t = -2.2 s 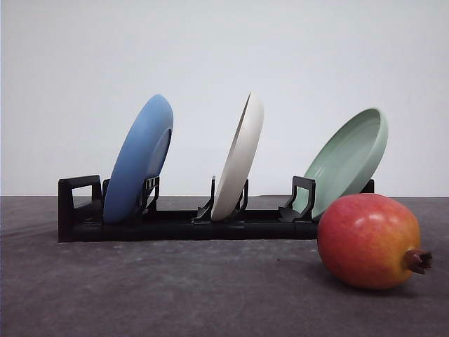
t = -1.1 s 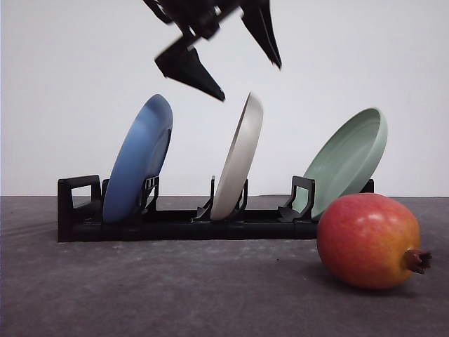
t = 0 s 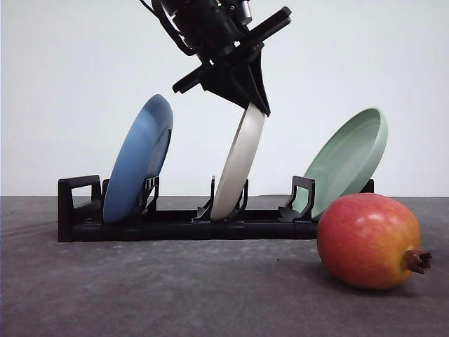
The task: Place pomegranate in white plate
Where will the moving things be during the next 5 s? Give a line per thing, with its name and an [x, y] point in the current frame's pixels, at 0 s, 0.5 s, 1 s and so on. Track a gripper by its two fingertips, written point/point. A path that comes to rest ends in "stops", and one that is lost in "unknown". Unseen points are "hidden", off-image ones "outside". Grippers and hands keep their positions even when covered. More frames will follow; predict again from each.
white plate: [239, 157] [203, 105] [166, 52] [135, 39] [128, 178] [135, 277] stops
red pomegranate: [370, 241] [370, 241] [370, 241] [370, 241] [370, 241] [370, 241] [370, 241] [370, 241] [370, 241] [371, 241] [314, 203]
left gripper: [251, 110]/[268, 115] outside outside outside [165, 161]/[184, 179] [155, 296]/[199, 321] [144, 326]/[207, 336] outside outside outside outside
right gripper: outside outside outside outside outside outside outside outside outside [329, 243]/[418, 248] [270, 209]/[353, 215]

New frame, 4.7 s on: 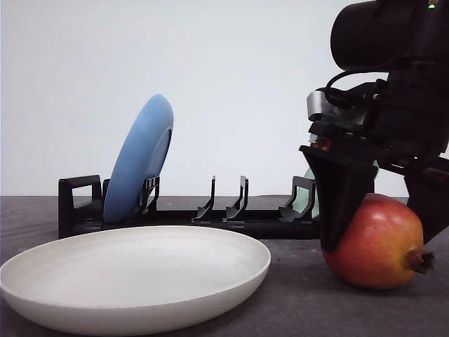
red pomegranate: [373, 241] [262, 170] [169, 213] [141, 245] stops
right gripper: [328, 251]/[417, 249] [219, 172]/[297, 186] [117, 224]/[213, 222] [84, 262]/[191, 253] [121, 158]/[220, 175] [196, 17]/[279, 60] outside outside outside outside outside

